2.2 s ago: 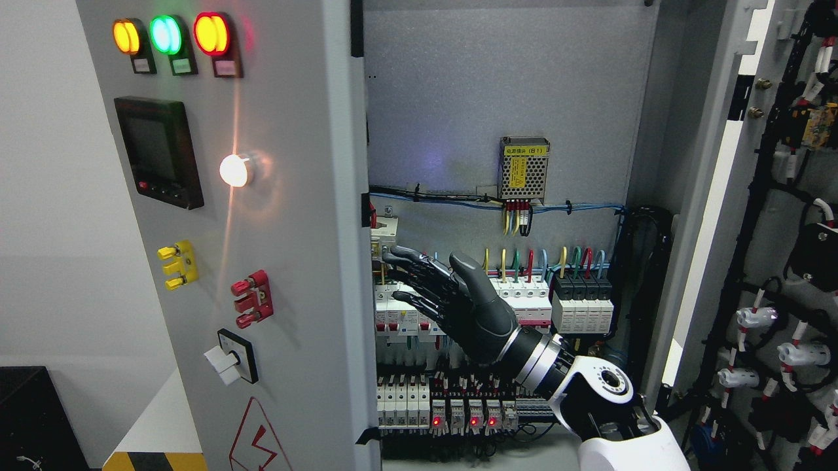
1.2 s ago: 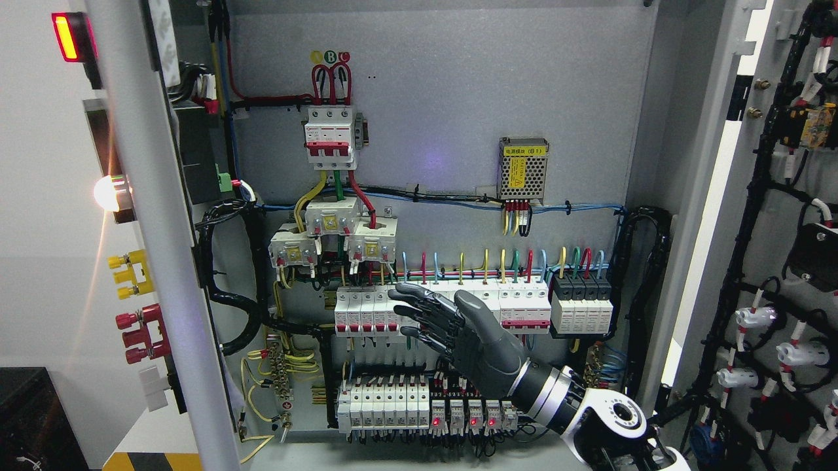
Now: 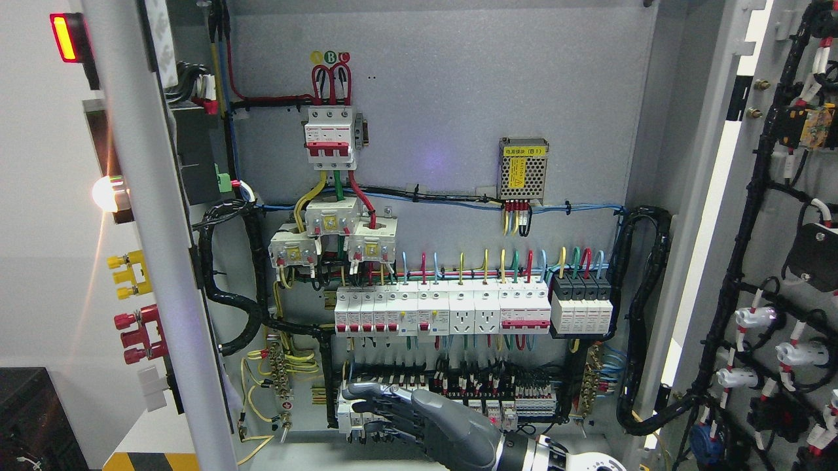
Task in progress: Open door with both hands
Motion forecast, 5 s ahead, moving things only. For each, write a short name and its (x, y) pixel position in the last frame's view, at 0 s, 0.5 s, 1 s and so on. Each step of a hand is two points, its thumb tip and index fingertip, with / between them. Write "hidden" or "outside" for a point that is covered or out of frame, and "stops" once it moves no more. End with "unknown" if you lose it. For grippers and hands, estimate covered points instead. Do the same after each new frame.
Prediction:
grey cabinet door with indicator lamps and meter: (160, 235) (158, 235) (157, 235) (157, 235) (157, 235) (146, 235) (119, 235) (97, 235) (84, 235) (77, 235) (76, 235)
right robot hand: (415, 394)/(347, 389) (394, 433)/(320, 436) (381, 457)/(304, 464) outside outside outside outside outside outside outside (281, 466)/(209, 468)

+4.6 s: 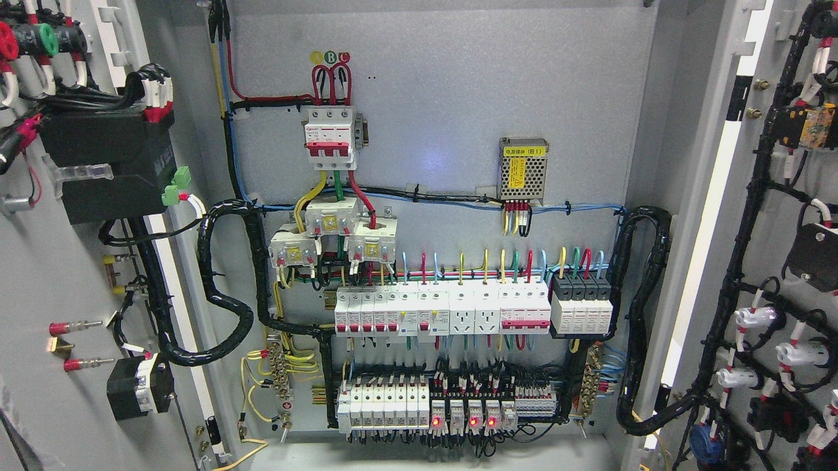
right robot hand: outside (281, 466)/(209, 468) (345, 428)/(283, 422) (416, 409)/(352, 387) (446, 417)/(395, 400) (492, 456)/(442, 438) outside outside outside (701, 459)/(660, 441) (742, 438)/(705, 421)

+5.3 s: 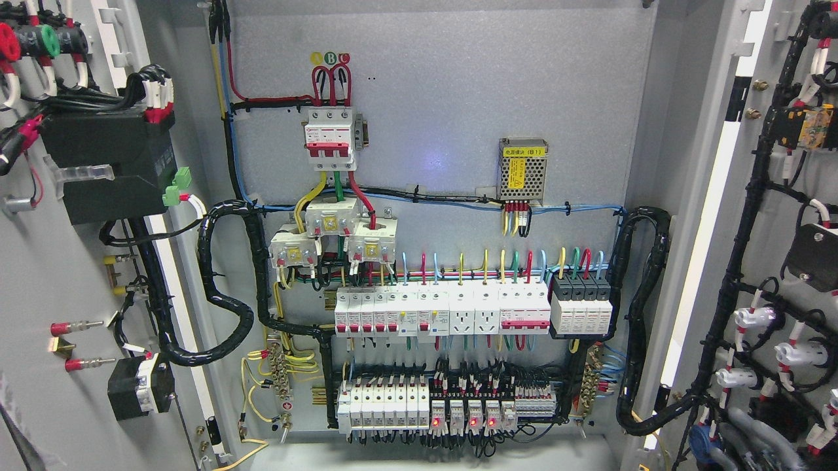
grey cabinet door with indicator lamps and meter: (76, 235) (72, 237) (67, 239) (61, 240) (55, 241) (50, 242) (46, 242) (42, 242) (38, 242) stops
grey cabinet door with wired switches: (778, 249) (781, 249) (784, 249) (790, 249) (794, 249) (797, 249) (800, 249) stops
left robot hand: outside outside outside (131, 470)/(144, 462) (82, 467)/(102, 458) (32, 462)/(55, 457) (20, 457)/(39, 460) (14, 448)/(38, 458) (3, 442)/(32, 463) outside outside
right robot hand: (765, 428)/(728, 411) (795, 427)/(759, 409) (822, 429)/(789, 409) (834, 440)/(818, 416) outside outside outside outside outside outside outside

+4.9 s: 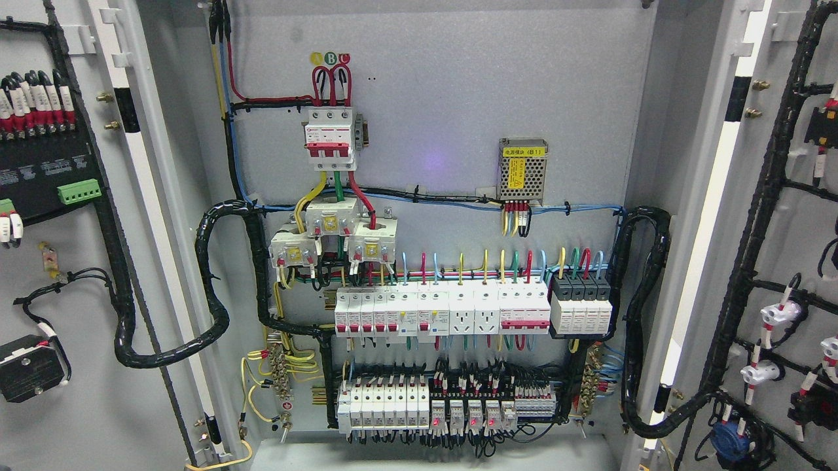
left robot hand: outside outside outside outside (5, 427)/(10, 445) (34, 446)/(50, 450) outside outside outside outside outside

